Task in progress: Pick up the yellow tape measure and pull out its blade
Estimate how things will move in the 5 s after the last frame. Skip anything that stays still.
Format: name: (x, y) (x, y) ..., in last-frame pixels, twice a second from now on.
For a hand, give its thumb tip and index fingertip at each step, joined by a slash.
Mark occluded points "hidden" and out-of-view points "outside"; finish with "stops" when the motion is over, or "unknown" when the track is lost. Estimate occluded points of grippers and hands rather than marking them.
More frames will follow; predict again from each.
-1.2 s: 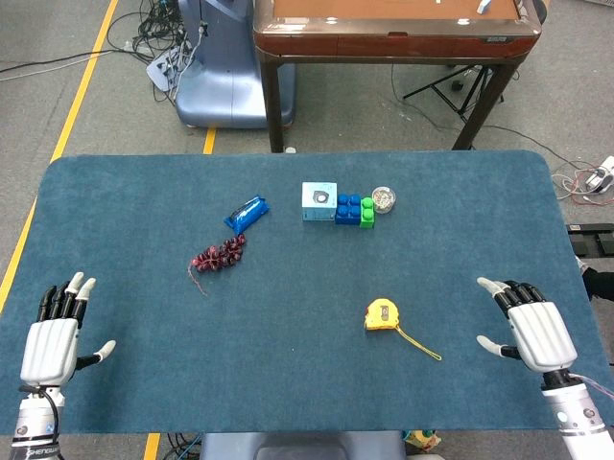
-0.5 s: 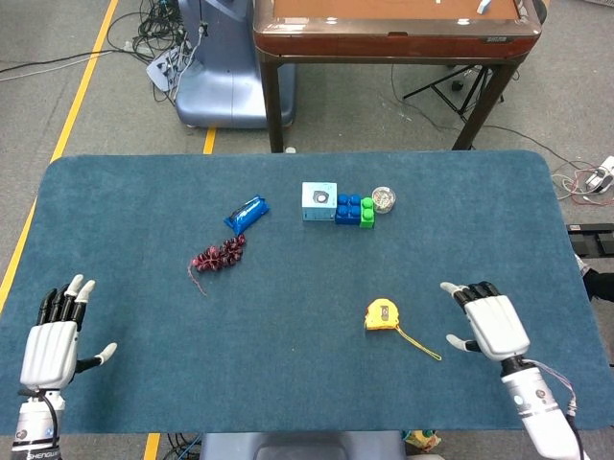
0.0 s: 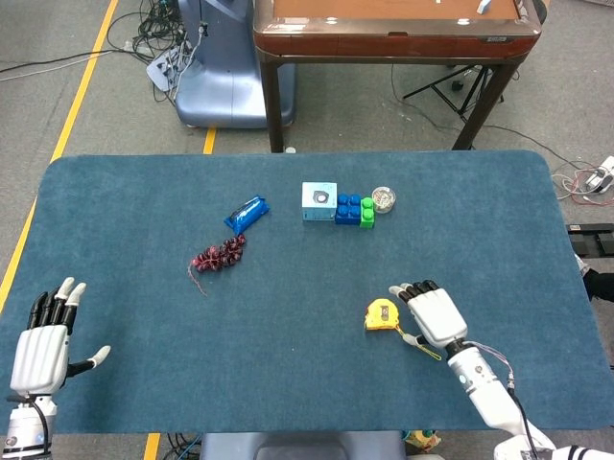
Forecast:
yellow tape measure: (383, 315) (383, 315) (380, 314) (369, 308) (333, 289) (299, 279) (286, 275) (280, 274) (277, 276) stops
left robot hand: (108, 348)/(83, 285) (107, 347)/(82, 284) (110, 344)/(86, 281) (124, 333)/(103, 269) (174, 303)/(162, 236) (218, 288)/(205, 222) (239, 285)/(225, 223) (251, 286)/(237, 224) (258, 286)/(245, 224) (260, 287)/(248, 224) (258, 284)/(243, 223)
right robot hand: (404, 336)/(390, 289) (388, 333)/(374, 288) (378, 330)/(367, 291) (365, 323)/(357, 290) (329, 305)/(322, 270) (294, 294)/(289, 259) (281, 290)/(277, 256) (275, 288)/(272, 255) (271, 289)/(269, 257) stops

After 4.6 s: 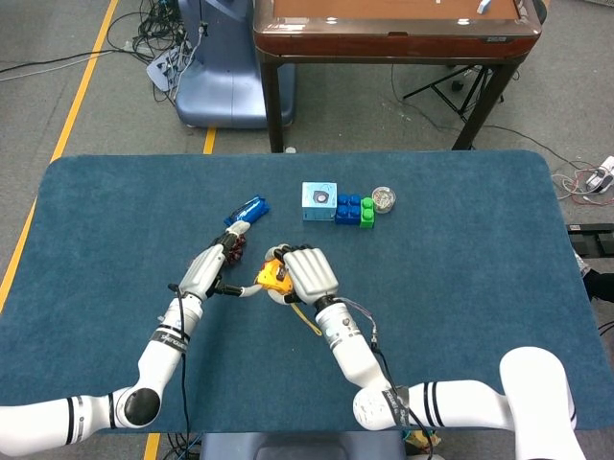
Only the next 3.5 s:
yellow tape measure: (275, 277) (276, 278) (278, 279) (278, 278) (279, 274) (280, 272) (282, 271) (300, 274)
left robot hand: (260, 287)/(248, 224) (257, 283)/(242, 223) (252, 278)/(237, 225) (242, 272)/(238, 243) (238, 271)/(235, 261) (235, 266)/(231, 264) (231, 266)/(227, 264) (216, 264)/(213, 262)
right robot hand: (269, 291)/(266, 260) (270, 292)/(267, 260) (271, 292)/(268, 261) (272, 290)/(270, 261) (273, 286)/(272, 257) (274, 285)/(273, 255) (276, 285)/(275, 255) (296, 287)/(294, 258)

